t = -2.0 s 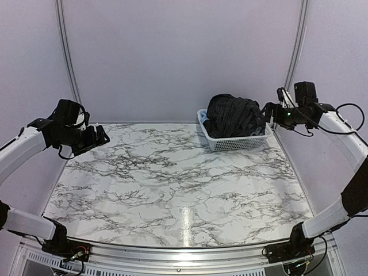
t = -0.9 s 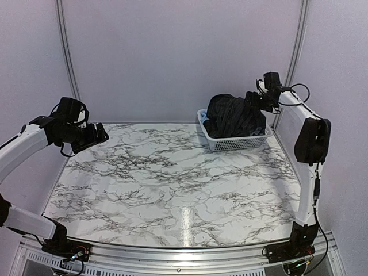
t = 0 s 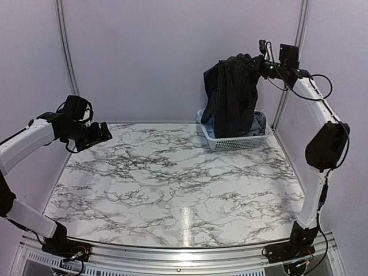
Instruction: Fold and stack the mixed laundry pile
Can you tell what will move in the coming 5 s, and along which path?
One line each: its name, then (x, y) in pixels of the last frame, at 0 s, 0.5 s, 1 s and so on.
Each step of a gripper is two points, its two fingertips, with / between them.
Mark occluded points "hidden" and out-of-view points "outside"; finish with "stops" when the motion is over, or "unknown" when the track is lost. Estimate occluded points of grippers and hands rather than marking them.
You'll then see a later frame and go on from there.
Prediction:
black pinstriped shirt: (231, 95) (207, 74) (187, 153) (201, 187) (202, 187) (190, 187) (167, 167) (151, 165) (154, 171) stops
robot's left gripper: (92, 144)/(111, 137) (90, 142)/(109, 132) (89, 141)/(107, 130) (110, 161)/(128, 155) (148, 189)/(165, 187) (163, 176)/(163, 176) (137, 124)/(137, 124) (119, 124)/(119, 124) (109, 133)/(109, 133) (109, 134)/(109, 134) (111, 137)/(111, 137)
robot's right gripper: (241, 64)/(241, 64) (219, 27)/(219, 27) (205, 100)/(205, 100) (226, 158)/(240, 157) (215, 156)/(230, 153) (219, 183)/(230, 181) (224, 171)/(233, 169) (218, 167)/(228, 168) (204, 160)/(215, 159) (207, 157)/(215, 157) (201, 161)/(204, 161)

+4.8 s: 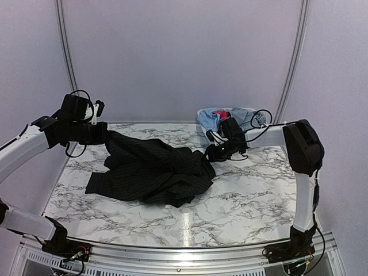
black pinstriped shirt: (154, 171) (154, 172) (152, 169) (159, 182) (163, 186) (182, 169) (188, 171) (193, 181) (193, 181) (191, 181) (187, 171)
robot's left gripper: (110, 136)/(110, 136) (111, 136)/(111, 136) (123, 127)/(123, 127) (144, 218)/(144, 218) (126, 185)/(126, 185) (126, 136)/(126, 136) (127, 145)/(127, 145) (116, 163)/(129, 163) (142, 188)/(160, 194) (146, 195)/(154, 198) (149, 170)/(149, 170)
robot's right gripper: (203, 160)/(209, 160) (208, 154)/(208, 154) (218, 144)/(220, 144) (197, 139)/(208, 139) (187, 167)/(189, 167) (221, 134)/(221, 134) (227, 156)/(227, 156) (230, 160)/(230, 160) (231, 158)/(231, 158) (227, 153)/(235, 154) (227, 135)/(242, 134)

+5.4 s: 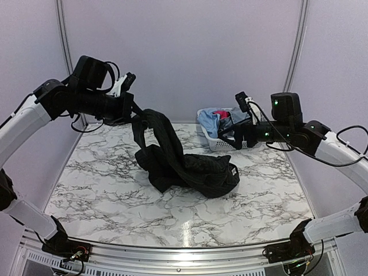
black pinstriped shirt: (183, 163) (177, 146) (176, 140) (184, 140) (204, 154) (210, 160) (205, 170) (198, 181) (192, 190) (191, 191) (190, 192)
robot's left gripper: (146, 117)/(146, 117) (156, 70)/(156, 70) (157, 61)/(157, 61) (148, 66)/(148, 66) (129, 120)/(147, 122) (135, 149)/(154, 149) (158, 157)/(171, 159) (130, 189)/(130, 189) (119, 189)/(133, 188) (136, 153)/(146, 156) (141, 155)/(147, 158)
robot's right gripper: (218, 135)/(232, 128) (192, 151)/(207, 134) (181, 139)/(194, 127) (207, 107)/(207, 107) (221, 81)/(221, 81) (233, 80)/(233, 80) (245, 103)/(245, 103) (253, 123)/(253, 123) (258, 148)/(258, 148) (254, 155)/(254, 155) (254, 155)/(254, 155)

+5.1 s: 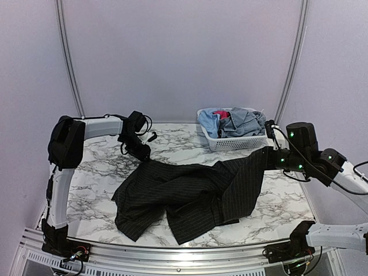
black pinstriped shirt: (190, 193) (190, 193) (189, 168) (187, 169) (184, 177) (184, 174) (182, 156) (182, 128) (183, 110) (166, 140) (154, 176)
white laundry basket with clothes: (235, 131) (235, 131) (235, 131) (235, 131) (235, 131) (239, 129) (251, 129) (258, 128) hidden (258, 128) (258, 128)
robot's left gripper: (142, 158)/(148, 161) (149, 162)/(149, 162) (132, 111)/(132, 111) (119, 113)/(119, 113) (114, 124)/(114, 124) (115, 125)/(115, 125) (115, 118)/(115, 118) (98, 73)/(98, 73) (68, 47)/(68, 47) (63, 61)/(63, 61) (85, 126)/(88, 125)
robot's right gripper: (254, 155)/(254, 155) (254, 155)/(254, 155) (263, 120)/(263, 120) (233, 112)/(233, 112) (193, 136)/(193, 136) (210, 133)/(210, 133) (231, 112)/(231, 112) (251, 55)/(251, 55) (281, 24)/(281, 24) (270, 29)/(270, 29) (199, 109)/(210, 108)

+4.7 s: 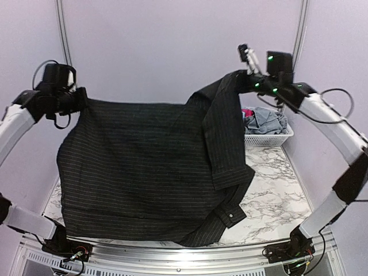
black pinstriped shirt: (153, 167) (154, 185) (154, 185) (154, 186) (154, 186) (154, 186) (154, 186) (154, 186) (154, 185) stops
robot's left gripper: (84, 101)/(84, 101) (74, 126)/(93, 120) (89, 153)/(109, 148) (119, 157)/(140, 156) (126, 153)/(146, 153) (122, 152)/(143, 151) (120, 151)/(141, 151) (117, 150)/(137, 149) (112, 149)/(131, 147) (101, 148)/(121, 144) (101, 165)/(121, 161)
robot's right gripper: (227, 77)/(227, 77) (198, 108)/(216, 105) (202, 150)/(216, 148) (213, 180)/(224, 178) (220, 154)/(230, 154) (209, 157)/(216, 160) (208, 163)/(215, 166) (206, 162)/(210, 165) (200, 142)/(200, 142) (177, 108)/(183, 114) (187, 142)/(196, 146)

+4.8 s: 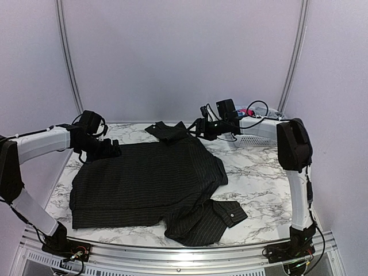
black pinstriped shirt: (153, 185) (159, 178) (164, 172) (167, 169) (167, 169) (167, 169) (167, 167) (166, 162) (164, 160) (164, 157) (163, 162)
robot's left gripper: (102, 157)/(121, 153) (109, 176)/(125, 173) (122, 156)/(138, 152) (183, 151)/(198, 162) (236, 199)/(244, 217) (238, 208)/(246, 227) (244, 203)/(244, 203) (212, 121)/(213, 121) (199, 115)/(199, 116) (195, 111)/(196, 112) (168, 165)/(178, 185)
robot's right gripper: (187, 132)/(195, 136) (200, 159)/(209, 162) (207, 141)/(216, 144) (228, 131)/(237, 135) (253, 137)/(261, 144) (257, 139)/(265, 146) (259, 139)/(267, 145) (252, 139)/(257, 137) (231, 162)/(235, 152) (212, 160)/(215, 155) (224, 147)/(224, 147)

